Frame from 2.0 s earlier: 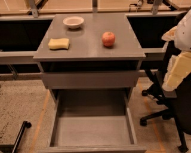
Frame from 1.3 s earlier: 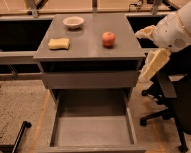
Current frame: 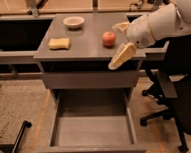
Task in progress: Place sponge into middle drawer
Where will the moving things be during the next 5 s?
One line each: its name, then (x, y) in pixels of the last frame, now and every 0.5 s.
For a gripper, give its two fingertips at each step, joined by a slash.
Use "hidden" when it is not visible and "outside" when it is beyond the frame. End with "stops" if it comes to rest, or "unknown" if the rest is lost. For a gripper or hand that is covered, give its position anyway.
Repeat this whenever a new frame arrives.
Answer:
robot gripper: (111, 68)/(113, 27) (102, 62)/(105, 25) (95, 60)/(101, 25) (87, 57)/(97, 25) (79, 52)/(91, 25) (73, 49)/(85, 25) (72, 47)/(85, 23) (66, 47)/(80, 25) (62, 47)/(76, 26) (59, 48)/(73, 28) (56, 49)/(68, 31)

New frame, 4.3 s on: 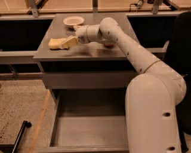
yellow sponge: (59, 44) (59, 44) (58, 43) (58, 43) (61, 41) (68, 38) (74, 39) (83, 47) (87, 57) (88, 64) (83, 70)
robot gripper: (60, 47)/(74, 27) (57, 49)/(69, 30) (54, 50)/(65, 33) (55, 47)/(62, 36) (59, 43)/(64, 34) (64, 41)/(70, 31) (71, 42)/(77, 32) (79, 51)/(85, 39) (84, 60)/(90, 49) (85, 67)/(90, 57) (80, 74)/(84, 63)

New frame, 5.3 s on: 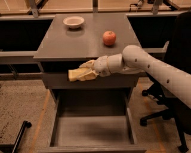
yellow sponge: (80, 75) (81, 82) (83, 89) (83, 94) (83, 97) (84, 103) (84, 105) (84, 107) (84, 112) (84, 117) (83, 119)
robot gripper: (78, 78)/(80, 67) (79, 85)/(81, 74) (81, 92)/(83, 81) (81, 98)/(83, 87) (81, 101)/(83, 90) (83, 107)/(84, 96) (83, 109)/(84, 98) (82, 111)/(84, 100) (82, 116)/(84, 105) (82, 121)/(84, 110) (81, 123)/(83, 112)

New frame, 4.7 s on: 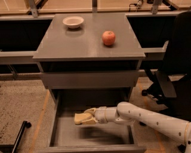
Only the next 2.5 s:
yellow sponge: (84, 119) (83, 119) (83, 121) (84, 123) (86, 125) (87, 126)
robot gripper: (82, 122)/(84, 112) (81, 123)/(83, 112) (81, 125)/(83, 114) (83, 127)/(85, 116) (84, 128)/(87, 117) (85, 130)/(90, 117)

